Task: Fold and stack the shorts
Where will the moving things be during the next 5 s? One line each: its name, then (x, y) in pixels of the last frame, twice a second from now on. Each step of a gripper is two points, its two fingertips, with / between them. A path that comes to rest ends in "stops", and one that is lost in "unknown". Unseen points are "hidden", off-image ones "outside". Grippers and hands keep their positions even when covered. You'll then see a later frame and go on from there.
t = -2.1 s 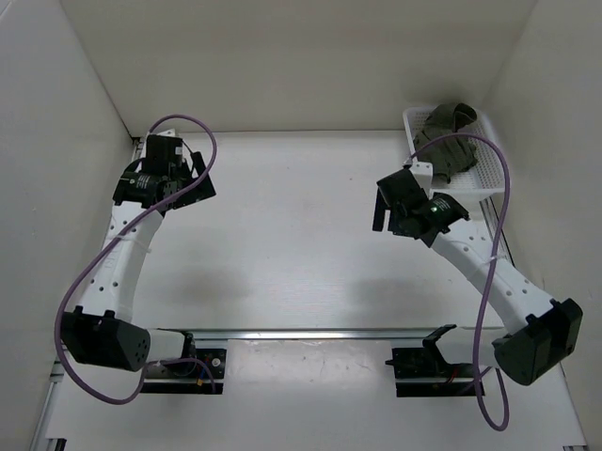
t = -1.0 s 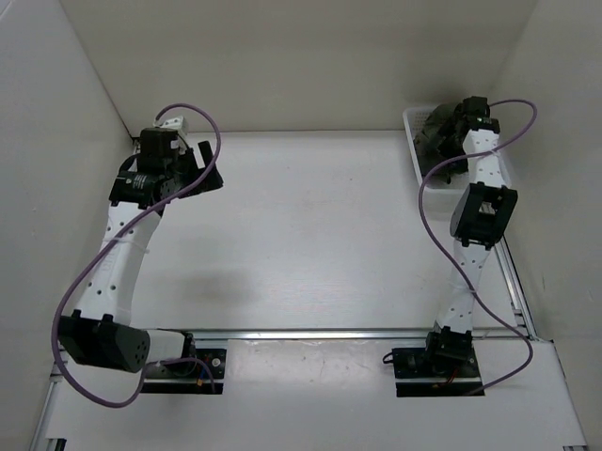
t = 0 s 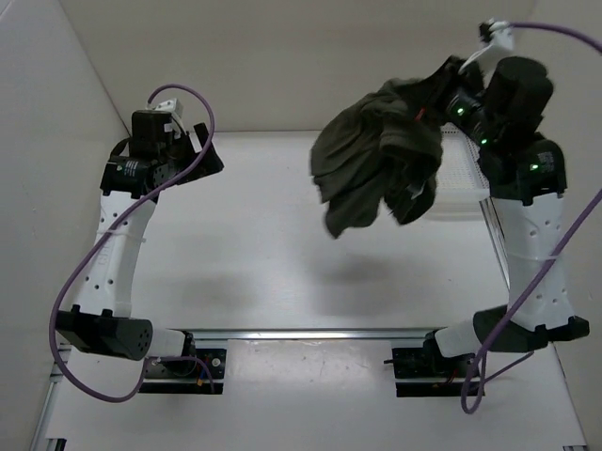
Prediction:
olive green shorts: (376, 155) (292, 256) (292, 256) (292, 250) (292, 211) (298, 179) (310, 195) (317, 225) (317, 225) (318, 222) (322, 212)
robot's left gripper: (189, 174)/(221, 163) (205, 196)/(225, 190) (218, 254)/(245, 242) (220, 262)/(240, 250) (231, 214)/(231, 214) (204, 118)/(204, 118) (196, 235)/(221, 217) (206, 249)/(227, 233) (226, 279)/(250, 262) (245, 271)/(246, 271) (247, 220)/(247, 220)
robot's right gripper: (400, 90)/(400, 90) (358, 208)/(359, 208) (324, 232)/(351, 230) (301, 221)/(324, 211) (325, 203)/(325, 203) (394, 101)/(394, 101) (388, 234)/(417, 235) (379, 246)/(382, 247) (366, 255)/(382, 274) (380, 248)/(387, 263) (388, 214)/(388, 214)

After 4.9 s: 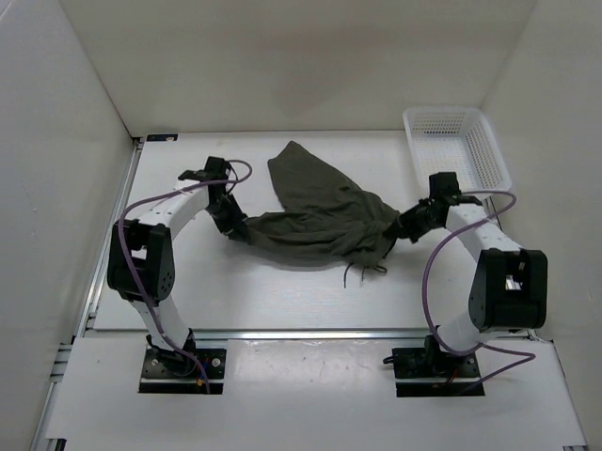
olive green shorts: (322, 212) (324, 210) (318, 218) (315, 222) (313, 212) (310, 186) (318, 222) (317, 236) (304, 227) (318, 212) (322, 212)
robot's left gripper: (248, 236)/(248, 236) (238, 226)/(238, 225) (235, 255)/(235, 254) (235, 253)/(235, 253) (236, 228)/(236, 228) (219, 131)/(220, 131) (219, 263)/(219, 263) (214, 270)/(214, 270) (220, 207)/(221, 206) (243, 168)/(257, 160) (228, 210)/(251, 200)
robot's right gripper: (385, 232)/(385, 232) (383, 232)/(383, 232) (377, 251)/(394, 269) (360, 239)/(374, 262) (372, 220)/(372, 220) (392, 107)/(392, 107) (384, 270)/(384, 270) (392, 281)/(392, 282) (400, 256)/(400, 256) (392, 207)/(413, 220) (399, 230)/(420, 246)

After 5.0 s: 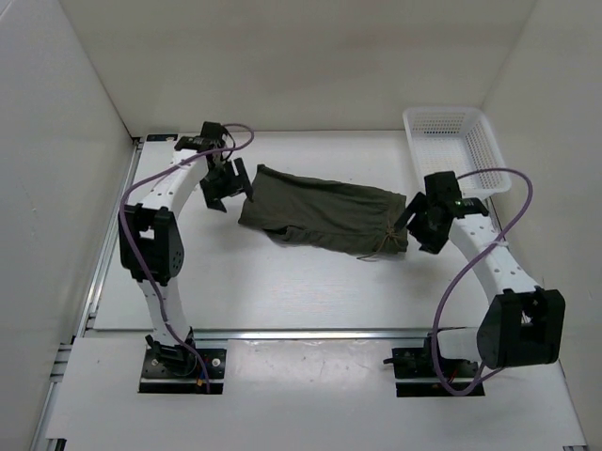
robot's left gripper: (228, 210)/(252, 200) (242, 232)/(266, 222) (253, 206)/(253, 206) (253, 194)/(253, 194) (238, 220)/(251, 215) (244, 240)/(263, 234) (269, 231)/(269, 231) (247, 208)/(260, 205) (239, 248)/(240, 248) (254, 231)/(270, 226) (265, 213)/(265, 213)
robot's right gripper: (399, 231)/(420, 246) (385, 236)/(405, 255) (387, 226)/(388, 227) (394, 241)/(396, 242) (396, 241)/(398, 243) (395, 241)/(405, 246) (391, 247)/(397, 250) (396, 235)/(397, 235) (397, 245)/(399, 246) stops

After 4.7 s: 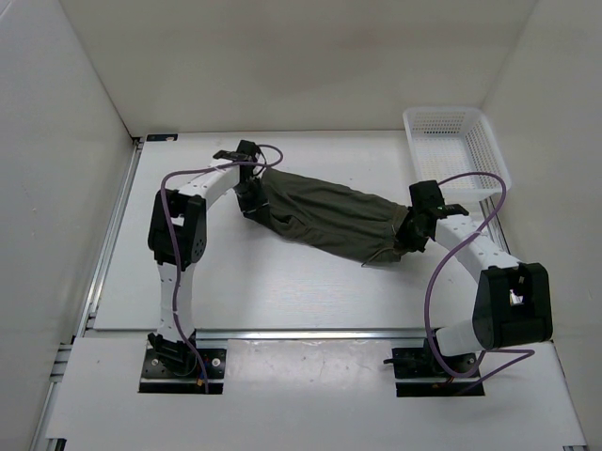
olive green shorts: (325, 215) (325, 215) (325, 215) (327, 216) (328, 215) (328, 214) (328, 214) (328, 214) (328, 215) (321, 228) (319, 238)
robot's left gripper: (260, 222)/(268, 219) (263, 207)/(263, 207) (256, 225)/(273, 220) (275, 224)/(275, 224) (279, 193)/(280, 193) (239, 218)/(257, 214) (245, 233)/(267, 226) (251, 222)/(268, 216) (256, 220)/(256, 220) (229, 228)/(230, 228) (231, 205)/(244, 200)
robot's right gripper: (398, 246)/(399, 247) (398, 246)/(399, 247) (398, 246)/(400, 246) (399, 246)/(400, 246) (399, 245)/(400, 246) (400, 246)/(401, 247) (400, 246)/(401, 247) (400, 245)/(402, 246) (400, 246)/(402, 246) (399, 250)/(400, 251) (401, 262)/(402, 262)

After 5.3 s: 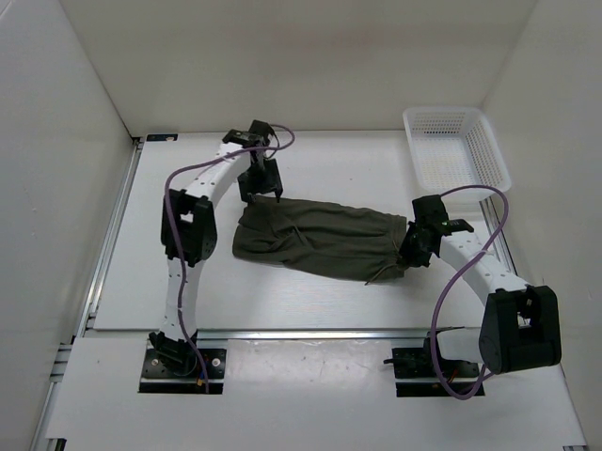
olive green shorts: (319, 238) (319, 238) (318, 242) (321, 246) (325, 246) (321, 230) (310, 192) (309, 258) (309, 258) (309, 258) (318, 260)
robot's left gripper: (256, 205)/(277, 200) (265, 215)/(265, 215) (243, 238)/(250, 236) (226, 266)/(255, 258) (253, 263)/(255, 263) (245, 237)/(247, 236) (221, 207)/(223, 206) (190, 256)/(215, 238) (193, 249)/(219, 232) stops
robot's right gripper: (401, 261)/(402, 262) (401, 261)/(402, 262) (402, 260)/(403, 261) (396, 265)/(419, 278) (388, 265)/(407, 283) (395, 248)/(397, 250) (393, 208)/(396, 210) (398, 259)/(420, 276) (393, 246)/(410, 256) (395, 253)/(395, 253) (404, 252)/(404, 252)

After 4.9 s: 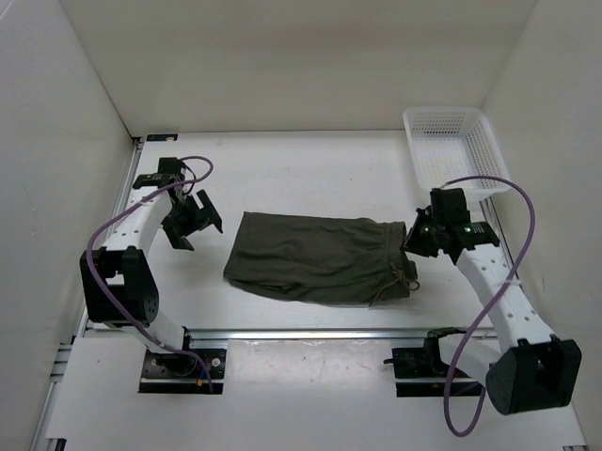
olive green shorts: (319, 259) (313, 267) (310, 267) (306, 267) (306, 237) (303, 228) (299, 234) (296, 235) (304, 235) (320, 233) (308, 233)
robot's left gripper: (194, 248)/(220, 231) (201, 251)/(227, 236) (226, 273)/(252, 262) (235, 259)/(235, 258) (233, 250)/(234, 250) (224, 237)/(225, 237) (221, 253)/(227, 250) (205, 241)/(231, 227) (203, 242)/(229, 228) (230, 238)/(230, 238) (241, 242)/(241, 242)
robot's right gripper: (403, 246)/(403, 246) (391, 295)/(400, 300) (388, 291)/(413, 307) (375, 297)/(399, 316) (376, 290)/(376, 290) (394, 206)/(399, 207) (379, 231)/(404, 243) (361, 246)/(386, 259) (372, 245)/(372, 245) (400, 234)/(401, 234) (360, 206)/(362, 206)

